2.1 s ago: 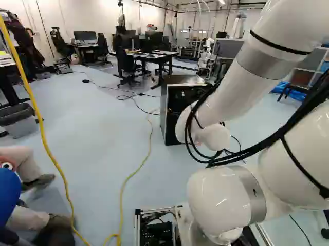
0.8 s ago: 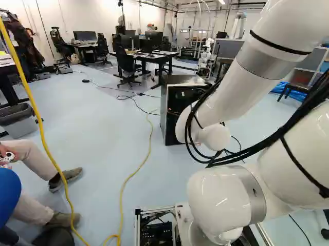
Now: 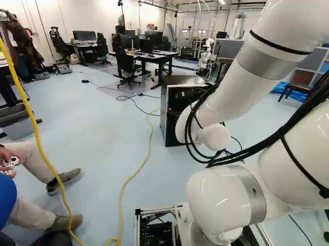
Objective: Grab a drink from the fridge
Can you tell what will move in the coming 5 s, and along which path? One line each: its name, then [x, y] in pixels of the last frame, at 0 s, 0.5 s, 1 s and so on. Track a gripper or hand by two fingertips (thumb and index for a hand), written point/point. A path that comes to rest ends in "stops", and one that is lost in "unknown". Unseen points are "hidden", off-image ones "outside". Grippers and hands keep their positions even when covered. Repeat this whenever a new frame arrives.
black mini fridge door: [186, 116] [186, 116] [187, 117] [187, 118] [187, 119] [188, 120] [188, 121] [188, 122] [189, 123] stops
white game controller: [7, 165] [4, 171] [3, 172] [1, 175] [1, 177] hidden hidden hidden hidden hidden hidden
human hand on the left: [8, 160]/[19, 163] [2, 168]/[12, 171] [1, 168]/[11, 171] [0, 172]/[8, 175] [0, 174]/[6, 178] [0, 178]/[4, 181] [0, 181]/[3, 184] outside outside outside outside
human hand on the right: [10, 168]/[15, 172] outside outside [0, 183]/[6, 186] outside outside outside outside outside outside outside

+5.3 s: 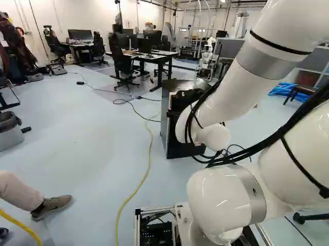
black mini fridge door: [190, 126] [190, 126] [191, 126] [191, 127] [191, 127] [192, 128] [193, 129] [194, 130] stops

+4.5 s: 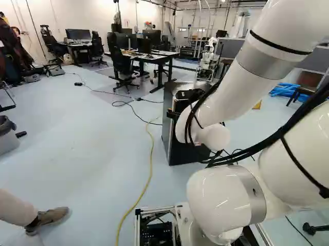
human hand on the left: outside outside outside outside outside outside outside outside [0, 206]/[4, 214] [0, 205]/[7, 212] [0, 204]/[10, 210]
robot's right gripper: [170, 110]/[192, 110] [170, 110]/[192, 110] [170, 110]/[193, 110] [170, 109]/[192, 109] [170, 106]/[192, 108] [170, 104]/[192, 107] [170, 100]/[192, 105] [169, 101]/[190, 107] [168, 103]/[189, 108] [168, 105]/[189, 109] [168, 107]/[188, 112]

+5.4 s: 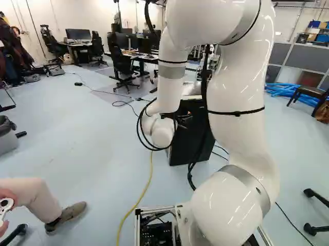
human hand on the left: [0, 204]/[12, 209] [1, 207]/[14, 211] [2, 210]/[16, 212] stops
robot's right gripper: [168, 109]/[188, 114] [170, 110]/[190, 115] [170, 108]/[189, 114] [171, 107]/[189, 113] [172, 106]/[190, 112] [172, 105]/[190, 111] stops

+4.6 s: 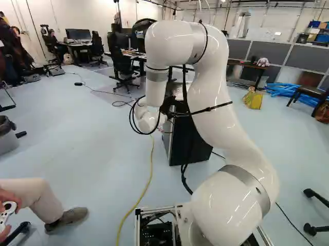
robot's right gripper: [173, 104]/[188, 112] [173, 103]/[188, 112] [173, 103]/[189, 111] [174, 103]/[190, 111] [176, 102]/[191, 111] [177, 102]/[192, 111] [177, 104]/[193, 112] [178, 105]/[194, 114] [179, 106]/[195, 115] [180, 107]/[197, 116] [183, 107]/[199, 117]

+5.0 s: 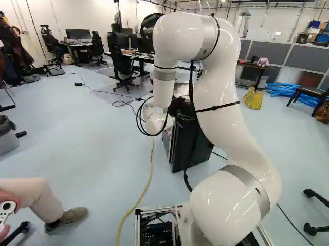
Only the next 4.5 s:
black mini fridge door: [197, 135] [198, 137] [200, 139] [203, 142] [207, 144] [211, 146] [216, 148] [220, 148] [224, 148] [228, 148]
robot's right gripper: [183, 107]/[199, 117] [186, 109]/[202, 119] [190, 113]/[207, 123] [195, 117]/[213, 128] [202, 121]/[221, 133] [212, 126]/[231, 139] [223, 131]/[243, 147] [234, 132]/[252, 150] [240, 131]/[256, 150] [247, 130]/[260, 150]

